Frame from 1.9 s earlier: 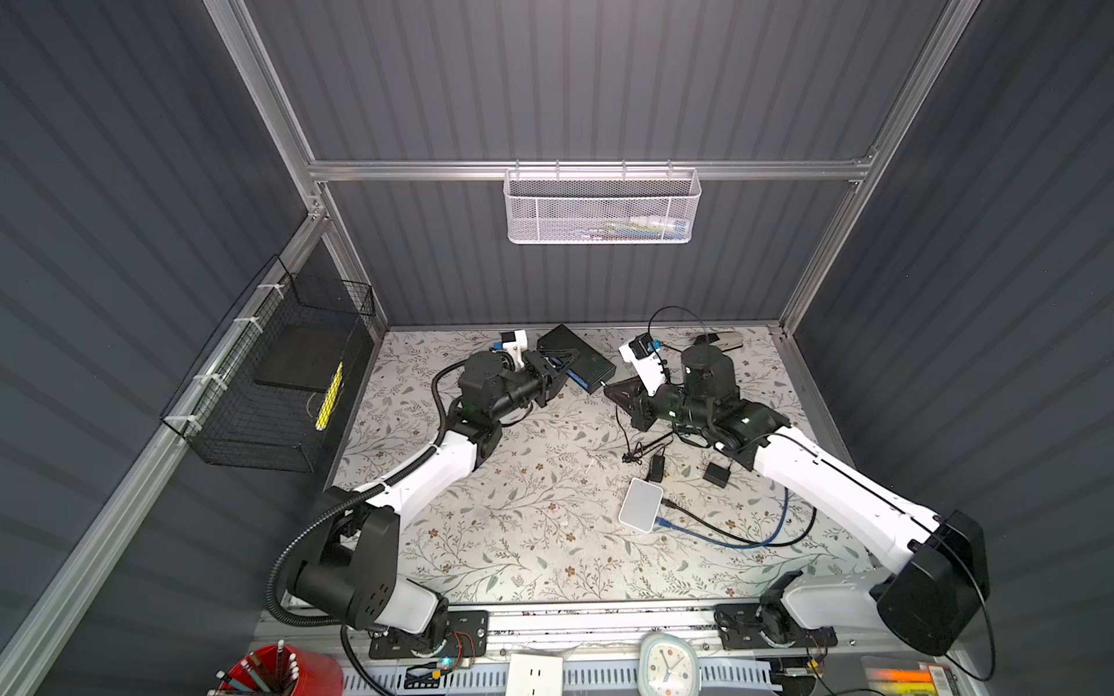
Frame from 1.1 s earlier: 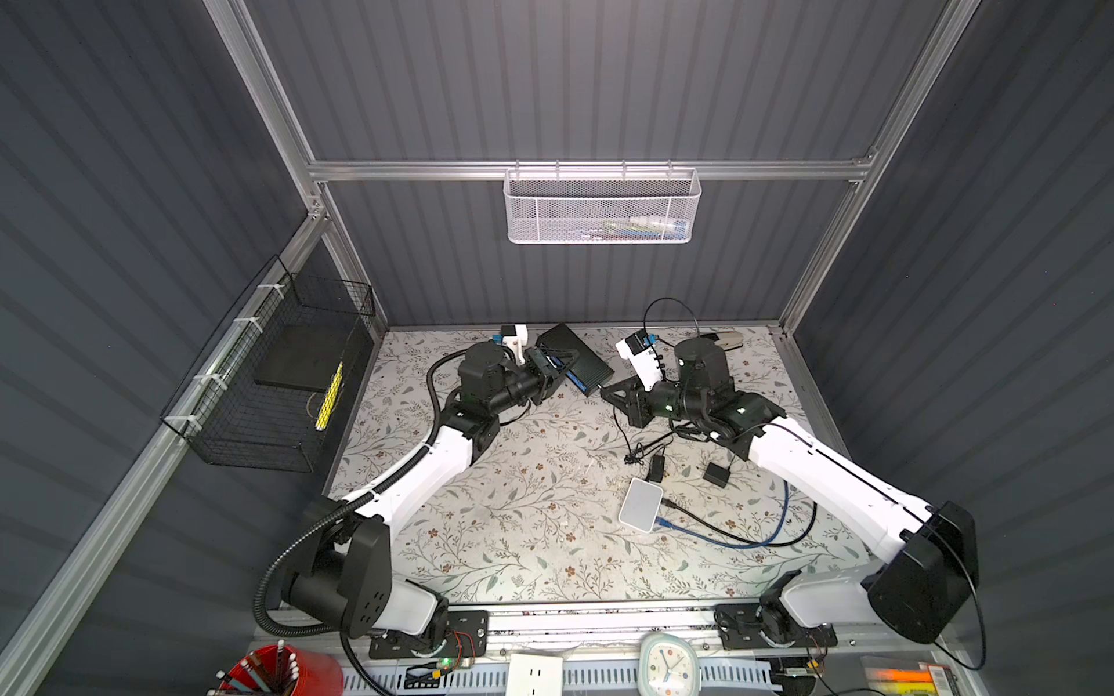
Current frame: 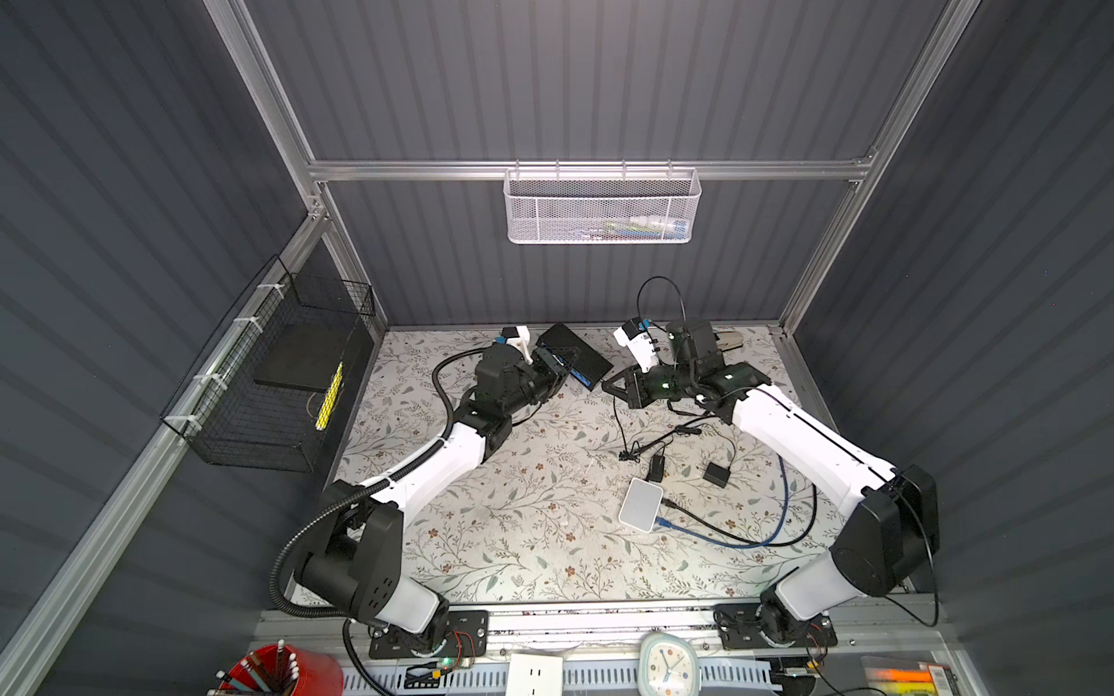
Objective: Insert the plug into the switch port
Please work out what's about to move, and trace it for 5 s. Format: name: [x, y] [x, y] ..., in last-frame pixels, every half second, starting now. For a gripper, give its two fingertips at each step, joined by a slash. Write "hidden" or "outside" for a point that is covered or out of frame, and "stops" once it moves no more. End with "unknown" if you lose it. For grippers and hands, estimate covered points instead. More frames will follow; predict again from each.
black network switch: [574, 355] [580, 351] [581, 358] [581, 370] [542, 403] [531, 425] [534, 433] [534, 433] [534, 435] [534, 428] [548, 448]
robot's left gripper: [579, 361]/[583, 354] [586, 356]/[590, 349] [584, 361]/[588, 354] [586, 371]/[590, 364] [542, 404]/[545, 396] [529, 427]/[531, 417] [535, 447]/[534, 420] [532, 441]/[550, 404] [510, 425]/[531, 455] [513, 420]/[526, 450] [523, 455]/[545, 468]
robot's right gripper: [601, 384]/[602, 384] [600, 381]/[601, 381] [598, 392]/[617, 381] [631, 360]/[638, 358] [603, 416]/[622, 391] [623, 415]/[648, 389] [647, 404]/[675, 381] [653, 401]/[678, 384] [664, 396]/[688, 381] [672, 398]/[695, 383] [678, 399]/[708, 389]

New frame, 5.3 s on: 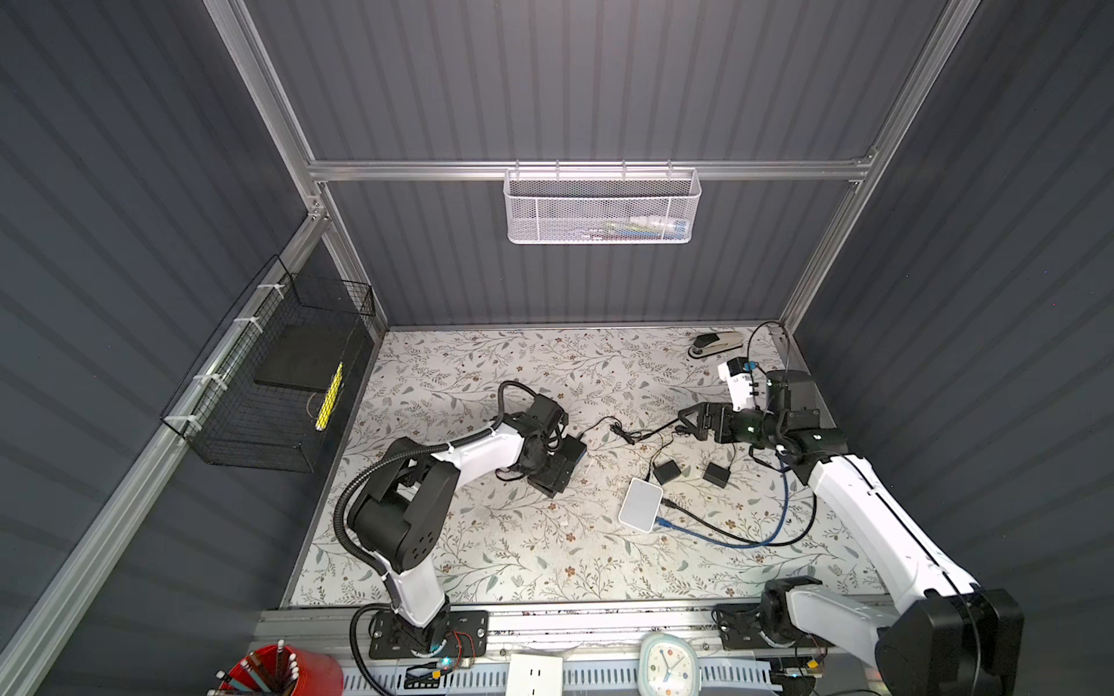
black ethernet cable: [717, 407] [717, 407] [717, 407] [718, 407] [721, 406] [724, 405] [736, 375] [738, 354] [721, 356] [711, 357] [697, 358]
robot's left gripper: [531, 467]/[565, 482] [532, 421]/[572, 430] [532, 436]/[571, 438] [513, 425]/[555, 428] [507, 427]/[549, 431] [508, 404]/[551, 408] [517, 390]/[558, 388] [585, 399]/[606, 391] [636, 410]/[648, 402] [667, 404]/[673, 403] [660, 396]/[661, 396]
robot's right gripper: [682, 412]/[712, 410] [718, 420]/[734, 435] [712, 385]/[725, 397] [694, 396]/[702, 406] [693, 400]/[699, 407] [702, 406]/[702, 407] [738, 346]/[738, 346] [726, 342]/[726, 343] [709, 356]/[709, 356] [692, 363]/[693, 363] [686, 353]/[701, 368]

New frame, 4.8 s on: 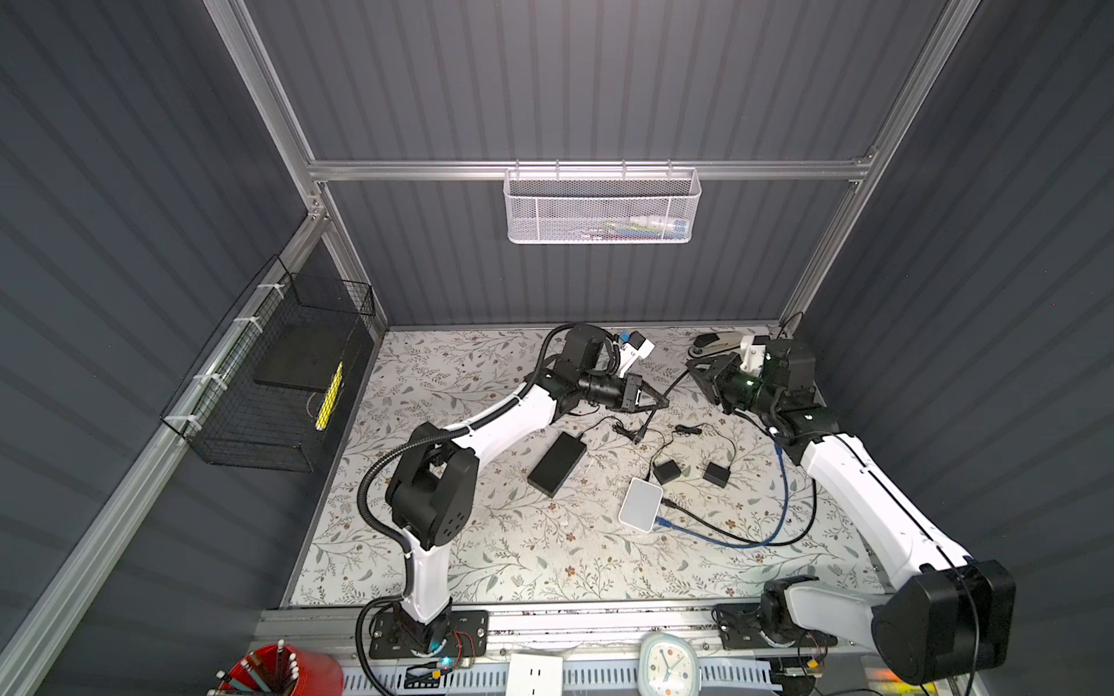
black ethernet cable: [707, 358] [678, 357] [671, 368] [673, 393] [679, 435] [675, 442] [672, 438] [676, 425] [682, 425] [684, 429] [691, 432]
robot's left gripper: [667, 403]/[668, 403] [633, 380]/[634, 380] [625, 403]/[626, 403] [549, 355]/[582, 355] [526, 363]/[548, 416] [576, 393]/[578, 417] [577, 406]/[577, 411] [586, 392]/[589, 393] [605, 399]/[607, 399] [600, 404]/[610, 401] [581, 394]/[592, 387]
robot's right gripper: [689, 361]/[692, 368] [667, 395]/[691, 349] [630, 379]/[631, 358] [640, 369]/[640, 368] [641, 423]/[641, 422] [631, 430]/[631, 429] [630, 429]/[630, 426] [660, 385]/[689, 345] [605, 416]/[607, 387] [612, 405]/[612, 404] [617, 408]/[617, 407]

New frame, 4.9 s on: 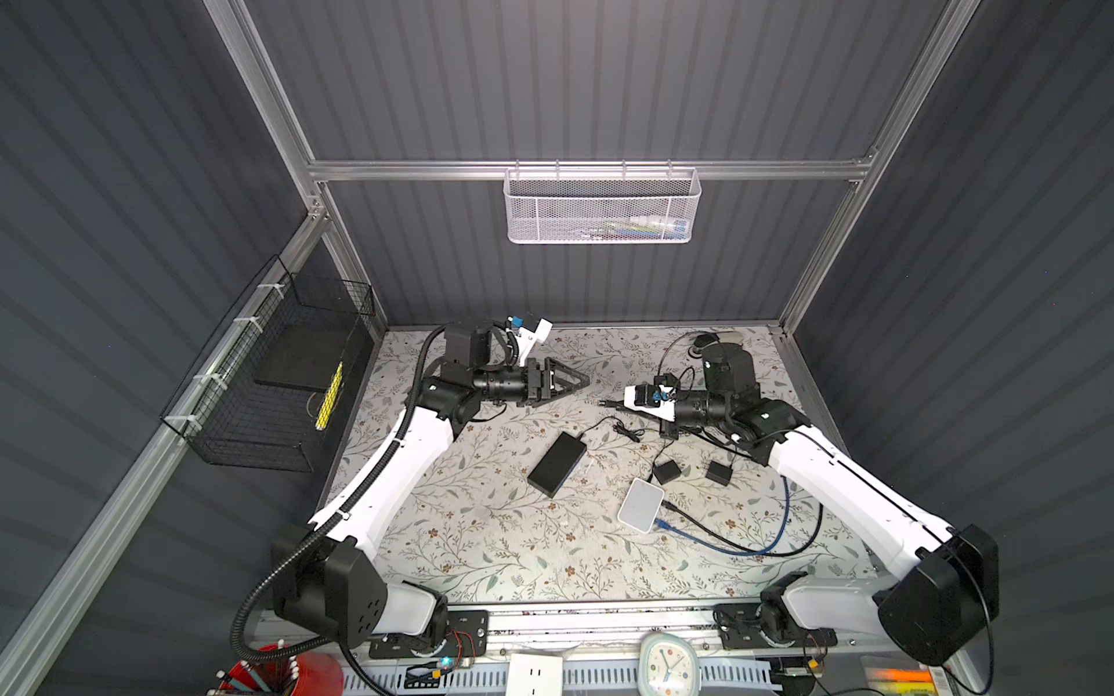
black ethernet cable: [691, 432] [691, 432] [690, 430] [687, 427] [686, 422] [688, 417] [688, 416] [690, 417] [706, 431] [716, 457] [715, 468]
robot's left gripper: [575, 388]/[587, 381] [595, 403]/[603, 399] [598, 407]/[602, 405] [601, 404]/[602, 404] [604, 396]/[605, 396] [605, 397]/[606, 396] [606, 395]/[607, 394] [606, 395]/[607, 394] [518, 428]/[553, 434] [520, 477]/[559, 494] [541, 467]/[565, 480]
robot's right gripper: [617, 407]/[617, 406] [617, 411]/[617, 410] [617, 411]/[617, 410] [616, 423]/[618, 392] [615, 414]/[617, 383] [612, 403]/[612, 385] [610, 403]/[610, 390] [608, 401]/[608, 396] [636, 405]/[636, 399] [650, 411]/[651, 407] [652, 411]/[653, 407]

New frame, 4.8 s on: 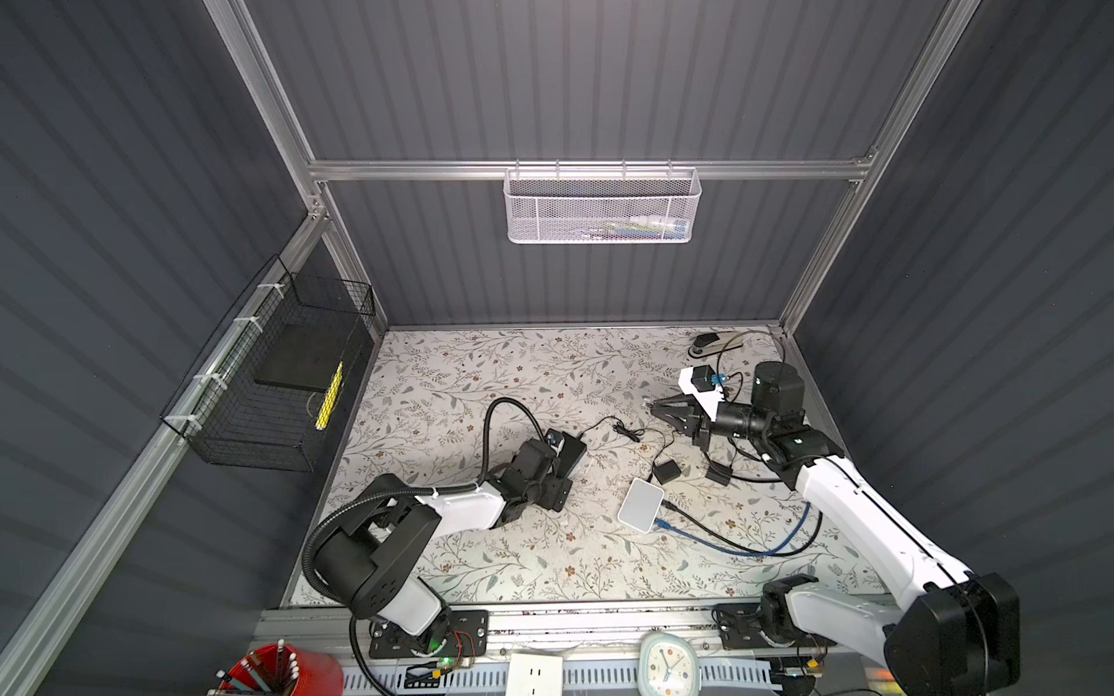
black network switch: [557, 463] [560, 464] [562, 465] [562, 470] [563, 471] [564, 472] [563, 469] [561, 465] [559, 462] [546, 425] [544, 398]
black ethernet cable: [717, 459] [710, 485] [703, 510] [689, 508] [685, 509] [682, 510] [682, 509] [680, 505] [679, 502] [662, 478] [655, 459]
black power adapter: [667, 470] [667, 470] [667, 470] hidden hidden hidden [667, 470] [667, 470] [667, 470] [666, 459] [662, 444]
robot's left gripper: [532, 469]/[566, 486] [539, 472]/[564, 485] [547, 472]/[571, 477] [546, 478]/[569, 484] [548, 480]/[571, 485] [551, 483]/[573, 488] [553, 482]/[575, 488] [555, 478]/[577, 483] [549, 477]/[572, 482] [530, 436]/[553, 448] [527, 405]/[550, 411]
robot's right gripper: [652, 411]/[653, 406] [645, 423]/[647, 419] [612, 469]/[614, 465] [596, 467]/[598, 463] [589, 471]/[591, 467] [588, 471]/[589, 468] [583, 469]/[585, 466] [582, 463]/[584, 460] [590, 467]/[601, 451] [661, 421]/[689, 400] [695, 427]/[723, 417]

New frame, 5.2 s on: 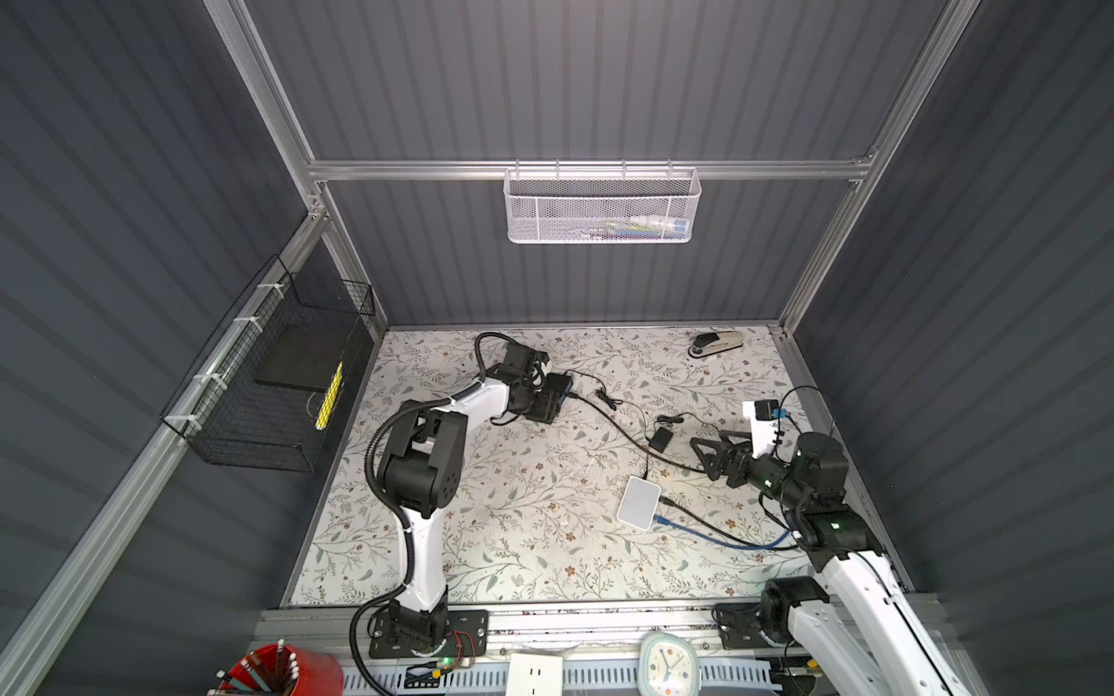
black network switch: [548, 397] [567, 285] [537, 340] [492, 345] [486, 368] [486, 376] [484, 383] [483, 389] [486, 405] [491, 424] [493, 432]
black ethernet cable: [658, 456] [667, 360] [639, 408] [592, 380] [588, 390] [588, 396] [587, 395] [585, 392] [587, 391] stops
black power adapter: [660, 438] [606, 374] [577, 365] [543, 351] stops
black power adapter: [717, 466] [707, 451] [707, 451] hidden [701, 442] stops
robot's left gripper: [535, 404]/[558, 409] [548, 297]/[574, 305] [520, 343]/[546, 352] [461, 351]/[489, 350] [472, 380]/[499, 378] [472, 390]/[499, 388] [470, 396]/[498, 394] [470, 403]/[497, 400] [471, 419]/[497, 414] [478, 441]/[505, 435] [457, 427]/[499, 417]
robot's right gripper: [694, 440]/[721, 432] [700, 430]/[727, 423] [686, 409]/[710, 402] [667, 414]/[678, 420] [594, 357]/[593, 384] [595, 372]/[594, 391] [599, 373]/[600, 396] [582, 394]/[583, 410] [582, 369]/[582, 370] [586, 384]/[587, 389] [598, 375]/[612, 402]

